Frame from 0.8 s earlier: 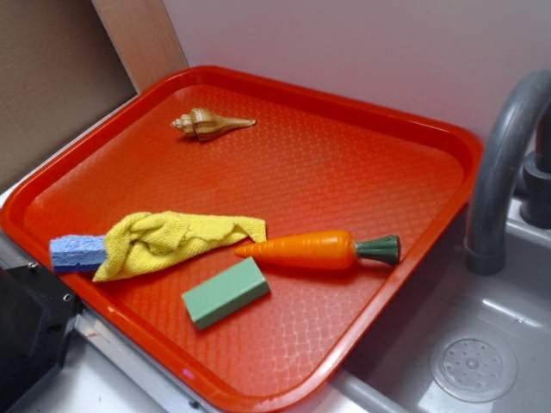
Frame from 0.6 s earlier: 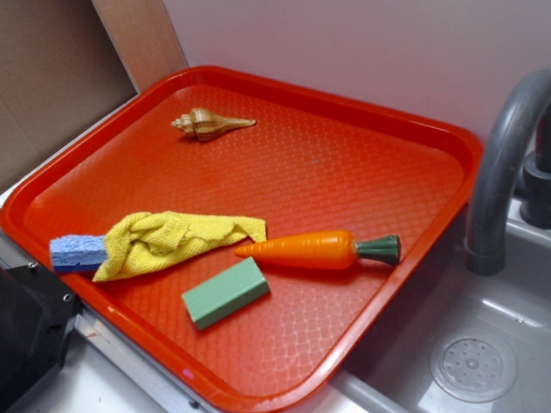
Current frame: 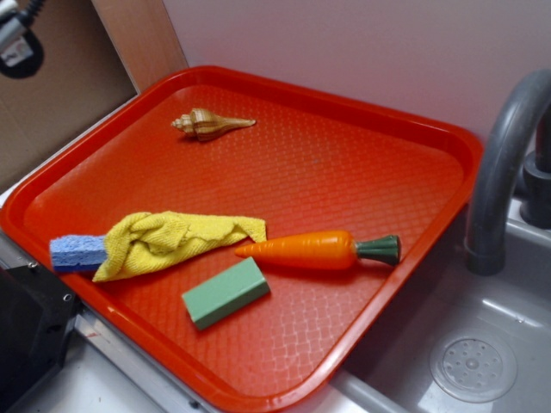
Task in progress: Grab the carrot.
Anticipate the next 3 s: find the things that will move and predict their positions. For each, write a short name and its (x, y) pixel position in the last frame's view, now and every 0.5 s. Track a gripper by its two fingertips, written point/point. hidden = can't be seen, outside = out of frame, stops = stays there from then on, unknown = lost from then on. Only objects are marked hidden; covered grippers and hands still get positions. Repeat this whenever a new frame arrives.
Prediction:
orange toy carrot: (319, 250) (319, 250) (319, 250) (319, 250) (320, 251) (300, 247) (194, 129)
robot's right gripper: (8, 19)/(37, 50) (166, 50)/(186, 104) (277, 122)/(280, 178) (316, 207)/(314, 267) (339, 243)/(337, 305) (327, 245)/(327, 290) (223, 119)/(237, 153)

